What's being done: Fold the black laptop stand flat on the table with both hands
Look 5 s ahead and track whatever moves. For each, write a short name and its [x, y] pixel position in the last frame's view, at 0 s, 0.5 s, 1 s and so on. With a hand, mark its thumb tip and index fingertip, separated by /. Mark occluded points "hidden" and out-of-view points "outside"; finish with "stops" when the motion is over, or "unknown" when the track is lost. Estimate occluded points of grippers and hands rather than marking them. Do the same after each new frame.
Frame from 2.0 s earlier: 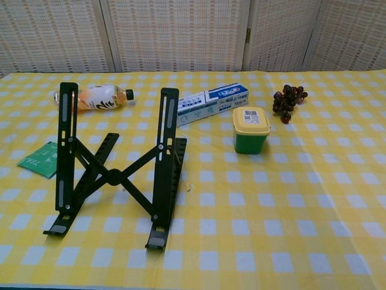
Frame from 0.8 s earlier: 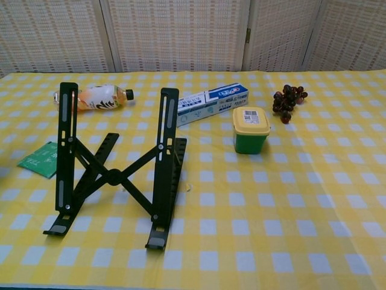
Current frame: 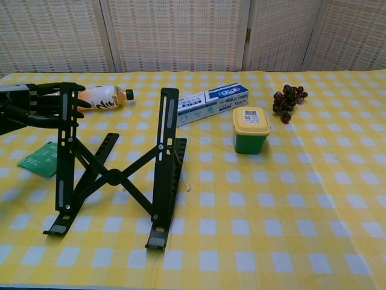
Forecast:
black laptop stand: [115, 169] [116, 169] [114, 172] [111, 175] [111, 176] [111, 177] [107, 180] [103, 185] [101, 187] stops
left robot hand: [78, 124]/[85, 88] [87, 111]/[100, 90] [52, 123]/[77, 104] [36, 141]/[60, 117] [31, 150]/[57, 124] [31, 145]/[55, 120] [23, 130]/[51, 105] [20, 121]/[56, 91] [21, 122]/[63, 89] [25, 129]/[68, 95] [29, 141]/[74, 103]
right robot hand: outside outside [379, 143]/[340, 78] [281, 147]/[240, 88] [207, 143]/[170, 104] [180, 143]/[150, 112] [171, 160]/[139, 131] [170, 169]/[139, 144] [173, 175]/[144, 156] [176, 179]/[148, 166] [174, 191]/[145, 175]

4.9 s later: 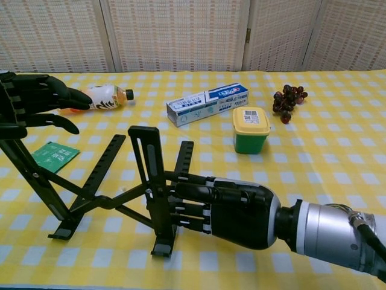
left robot hand: [27, 132]/[69, 97] [36, 168]/[86, 118] [44, 200]/[93, 146] [54, 211]/[94, 162] [57, 213]/[90, 169] [58, 214]/[88, 173] [60, 213]/[87, 178] [59, 211]/[84, 179] [60, 211]/[84, 180] [65, 210]/[89, 182] [61, 207]/[90, 177]
right robot hand: [175, 190]/[148, 178] [170, 195]/[137, 168] [167, 176]/[131, 142] [168, 152]/[132, 119] [171, 147]/[135, 115] [173, 150]/[139, 120] [175, 150]/[142, 120] [176, 152]/[143, 122] [177, 153]/[143, 124] [179, 163]/[146, 132] [180, 185]/[154, 148]

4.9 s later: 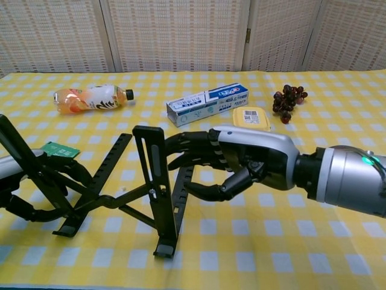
black laptop stand: [103, 188] [104, 185] [106, 182] [119, 177] [132, 182] [134, 190] [134, 190] [134, 190] [138, 192] [142, 194] [143, 194]
left robot hand: [65, 211]/[93, 184] [45, 189]/[77, 149] [23, 157]/[54, 112] [14, 136]/[42, 94] [25, 132]/[54, 91] [49, 138]/[78, 88] [79, 153]/[109, 97] [98, 158]/[127, 102] [107, 160]/[134, 105] [110, 161]/[134, 105] [110, 162]/[133, 106]
right robot hand: [185, 185]/[158, 151] [161, 185]/[136, 136] [145, 174]/[125, 120] [159, 135]/[149, 86] [193, 101]/[182, 50] [219, 109]/[188, 45] [225, 142]/[195, 109] [223, 170]/[207, 154] [217, 182]/[207, 173] [212, 205]/[202, 189] [202, 214]/[191, 198]

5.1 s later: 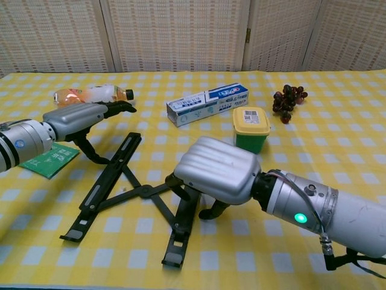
black laptop stand: [143, 195] [146, 194] [148, 193] [150, 191] [151, 191] [151, 191] [151, 191] [150, 191] [153, 187] [164, 184] [171, 189]
left robot hand: [110, 162]/[133, 106] [115, 164]/[137, 110] [121, 168]/[143, 115] [126, 172]/[149, 116] [118, 164]/[141, 106] [101, 154]/[121, 96] [91, 155]/[111, 101] [85, 155]/[104, 101] [82, 155]/[101, 100] [83, 154]/[101, 98] [82, 151]/[100, 94]
right robot hand: [200, 215]/[188, 199] [192, 214]/[180, 198] [184, 212]/[172, 196] [180, 209]/[163, 192] [184, 210]/[145, 180] [193, 210]/[125, 171] [185, 209]/[119, 178] [179, 211]/[115, 183] [172, 205]/[122, 185] [176, 199]/[140, 182] [186, 198]/[125, 165]

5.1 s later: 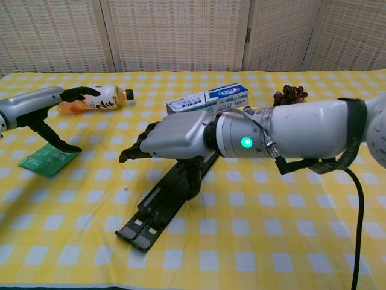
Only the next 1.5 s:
left robot hand: [81, 150]/[100, 94] [44, 135]/[59, 76] [6, 126]/[19, 62] outside
right robot hand: [189, 198]/[120, 161] [256, 149]/[198, 86] [330, 114]/[288, 32] outside

